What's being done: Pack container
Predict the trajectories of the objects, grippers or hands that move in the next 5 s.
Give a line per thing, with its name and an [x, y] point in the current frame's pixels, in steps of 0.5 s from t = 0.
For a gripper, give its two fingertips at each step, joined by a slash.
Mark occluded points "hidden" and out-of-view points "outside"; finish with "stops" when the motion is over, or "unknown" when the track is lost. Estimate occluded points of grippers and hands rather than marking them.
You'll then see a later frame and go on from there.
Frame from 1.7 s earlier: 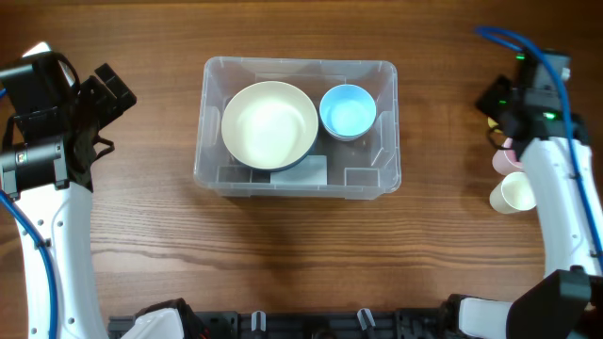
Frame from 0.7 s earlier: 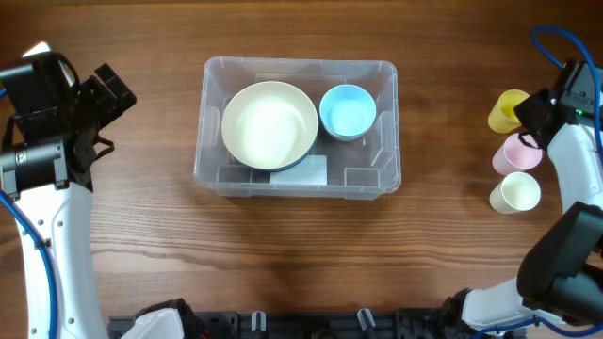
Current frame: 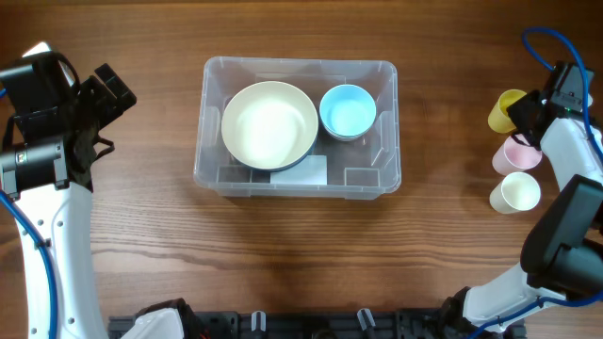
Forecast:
yellow cup: [509, 111] [509, 111] [509, 105] [496, 60] [451, 60] [393, 105] [346, 143] [345, 144] [346, 147] [346, 150] [347, 152]
robot's right gripper: [524, 113]/[533, 124] [525, 113]/[531, 121] [528, 116]/[528, 117] [522, 78]/[522, 78] [418, 80]/[418, 80] [371, 131]/[371, 131] [363, 132]/[364, 132] [363, 136]/[363, 136] [363, 138]/[364, 138] [365, 138]/[366, 138] [358, 143]/[367, 141]

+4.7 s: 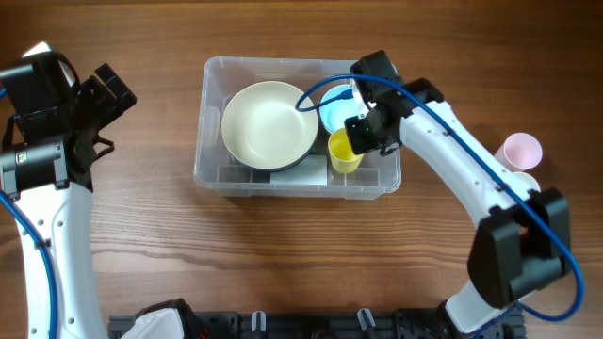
cream cup: [514, 193] [514, 193] [514, 193] [514, 193] [514, 193] [514, 193] [514, 193] [514, 193] [514, 193] [510, 192] [504, 180]
robot's right gripper: [363, 139]/[363, 139] [356, 143]/[367, 139] [355, 140]/[367, 137] [349, 142]/[372, 135] [346, 127]/[369, 120] [347, 112]/[372, 104] [459, 114]/[504, 128] [532, 144]/[570, 179] [519, 177]/[543, 212] [519, 210]/[520, 212] [512, 204]/[512, 204]

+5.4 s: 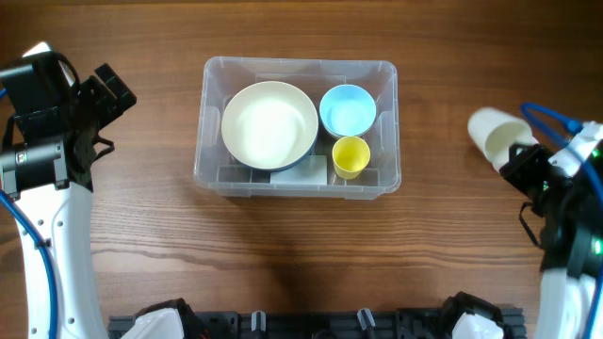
cream cup: [500, 137] [441, 113] [374, 123] [364, 133] [361, 139] [355, 146] [351, 154] stops
robot's right gripper: [515, 142]/[515, 143] [459, 109]/[460, 109] [387, 114]/[387, 114] [384, 123]/[384, 123] [379, 132]/[380, 132] [375, 139]/[376, 139] [362, 142]/[379, 139] [369, 112]/[396, 111] [520, 99]/[545, 115] [552, 131]/[571, 149] [533, 141]/[550, 158]

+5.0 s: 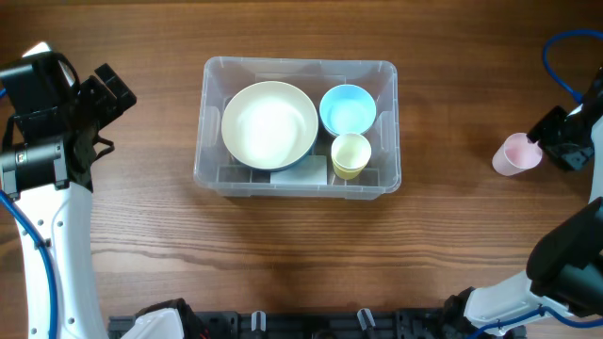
pink cup: [517, 154] [517, 154] [517, 154] [517, 154] [511, 153] [507, 142] [421, 87] [358, 105] [351, 125] [353, 135] [353, 142]
robot's right gripper: [533, 141]/[550, 158] [523, 152]/[539, 167] [523, 152]/[539, 166] [518, 156]/[534, 171] [517, 164]/[521, 169] [519, 152]/[519, 152] [445, 67]/[445, 67] [360, 106]/[360, 106] [369, 127]/[370, 127] [371, 135]/[372, 135] [361, 138]/[380, 134]

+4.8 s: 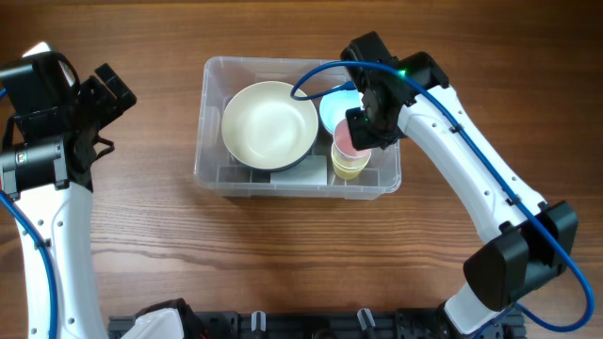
robot's right gripper: [370, 138]/[372, 137] [360, 129]/[380, 126] [446, 57]/[503, 69] [450, 57]/[509, 68] [450, 57]/[509, 68] [478, 46]/[544, 59] [539, 159]/outside [463, 158]/[518, 161] [440, 165]/[492, 164] [424, 174]/[475, 170] [423, 175]/[473, 171]

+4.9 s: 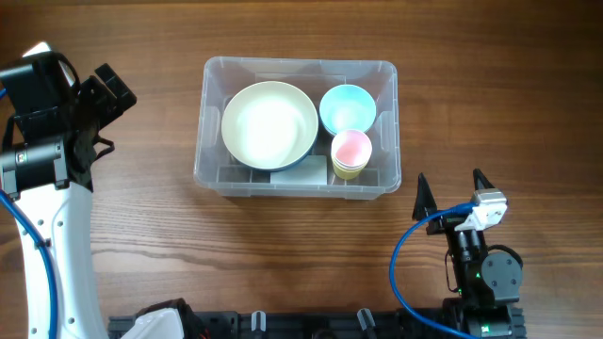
robot's left gripper: [68, 110]/[116, 79] [68, 110]/[116, 79] [68, 110]/[116, 79] [68, 110]/[116, 79] [68, 110]/[116, 79] [68, 110]/[116, 79] [68, 110]/[116, 79] [68, 110]/[116, 79] [23, 155]/[88, 122] [66, 278]/[133, 263] [112, 214]/[168, 205]

